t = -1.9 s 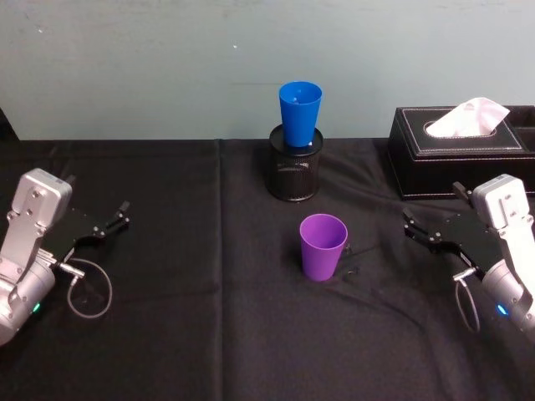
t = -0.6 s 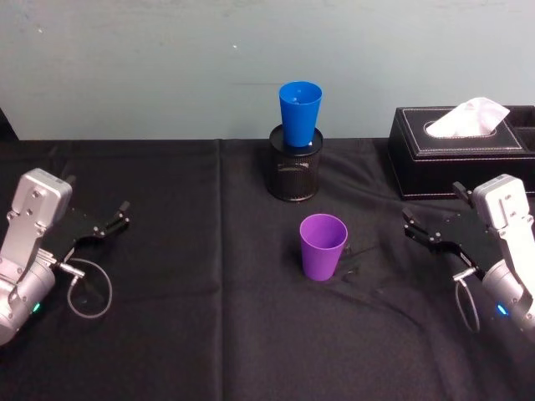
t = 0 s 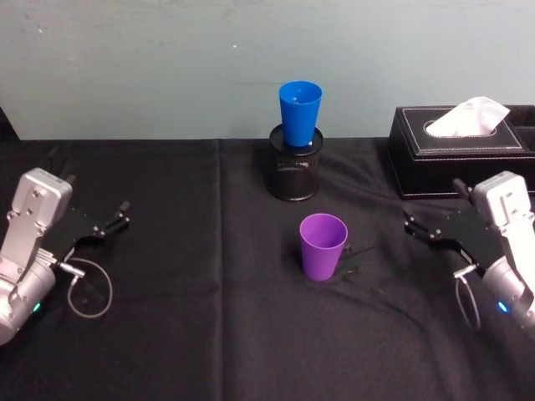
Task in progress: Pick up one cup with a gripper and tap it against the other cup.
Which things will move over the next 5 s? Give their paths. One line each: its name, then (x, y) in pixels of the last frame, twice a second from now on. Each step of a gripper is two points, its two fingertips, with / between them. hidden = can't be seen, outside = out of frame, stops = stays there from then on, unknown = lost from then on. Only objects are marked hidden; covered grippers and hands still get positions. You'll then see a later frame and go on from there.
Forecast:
purple plastic cup: (322, 246) (322, 246) (322, 246) (322, 246) (322, 246) (322, 246) (323, 245) (323, 243) (322, 227) (325, 191) (326, 180)
robot's right gripper: (408, 212)/(455, 186) (402, 219)/(450, 193) (356, 285)/(395, 250) (321, 263)/(358, 233) (308, 252)/(345, 223) (300, 246)/(337, 218) (300, 245)/(336, 218) (304, 241)/(332, 220) (301, 227)/(328, 204) (305, 186)/(334, 161) (305, 176)/(334, 152)

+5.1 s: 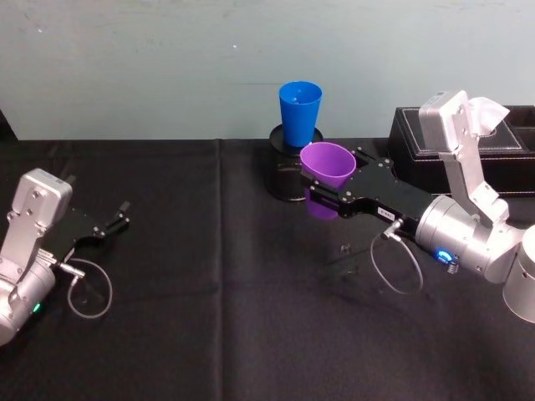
purple plastic cup: (326, 179) (326, 179) (326, 179) (326, 179) (326, 179) (326, 179) (326, 179) (325, 179) (321, 163) (315, 150) (309, 139)
robot's right gripper: (305, 176)/(334, 152) (305, 176)/(334, 152) (305, 176)/(334, 152) (305, 176)/(334, 152) (305, 176)/(334, 152) (305, 176)/(334, 152) (305, 176)/(334, 152) (305, 176)/(334, 152) (300, 162)/(329, 141) (291, 140)/(320, 124) (286, 130)/(315, 115)

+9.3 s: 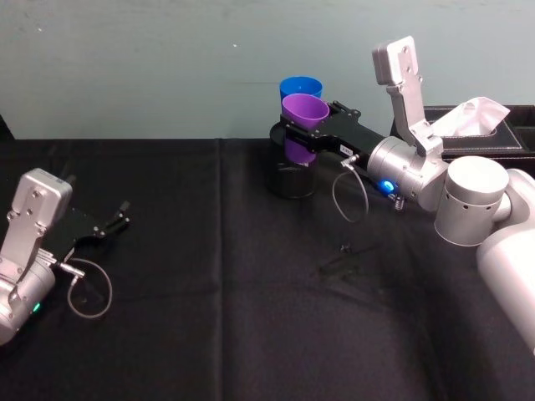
purple plastic cup: (303, 127) (303, 127) (303, 127) (303, 127) (301, 163) (300, 198) (302, 224) (307, 240) stops
robot's right gripper: (284, 119)/(313, 105) (284, 119)/(313, 105) (284, 119)/(313, 105) (284, 119)/(313, 105) (278, 134)/(306, 118) (278, 188)/(305, 168) (284, 232)/(309, 207) (288, 240)/(314, 216) (287, 242)/(313, 219) (283, 245)/(318, 213) (292, 197)/(333, 166)

